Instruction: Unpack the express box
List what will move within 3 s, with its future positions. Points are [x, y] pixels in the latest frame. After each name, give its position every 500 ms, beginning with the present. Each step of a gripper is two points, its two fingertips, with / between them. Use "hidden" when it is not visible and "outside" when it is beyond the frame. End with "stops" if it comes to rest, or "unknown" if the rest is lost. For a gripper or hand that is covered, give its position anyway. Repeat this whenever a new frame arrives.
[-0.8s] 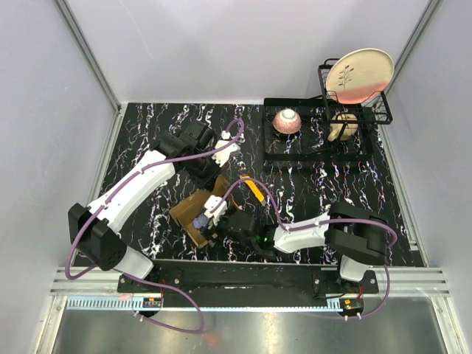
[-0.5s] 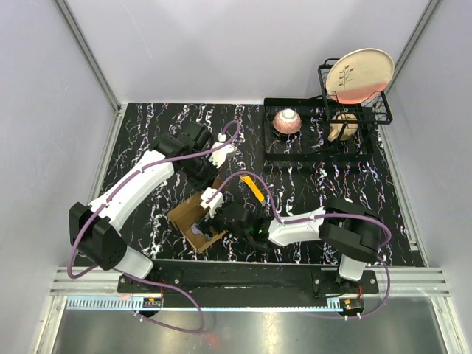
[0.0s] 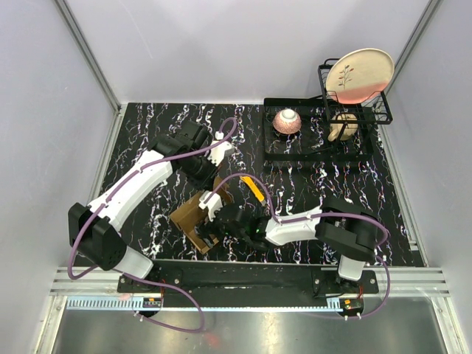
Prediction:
brown cardboard box: [200, 218] [201, 221] [202, 220] [205, 215] [207, 218] stops
small purple item: [202, 230] [206, 224] [223, 215] [257, 208] [265, 224] stops
left gripper: [209, 189]/[215, 183] [209, 191]/[216, 184] [209, 191]/[215, 185] [207, 191]/[214, 185] [206, 192]/[215, 191] [198, 178]/[211, 176] [183, 171]/[199, 169]
right gripper: [207, 242]/[198, 229] [211, 234]/[206, 223] [227, 223]/[227, 213] [257, 216]/[262, 204] [265, 231]/[265, 217] [265, 217]/[264, 203] [262, 200]/[260, 186]

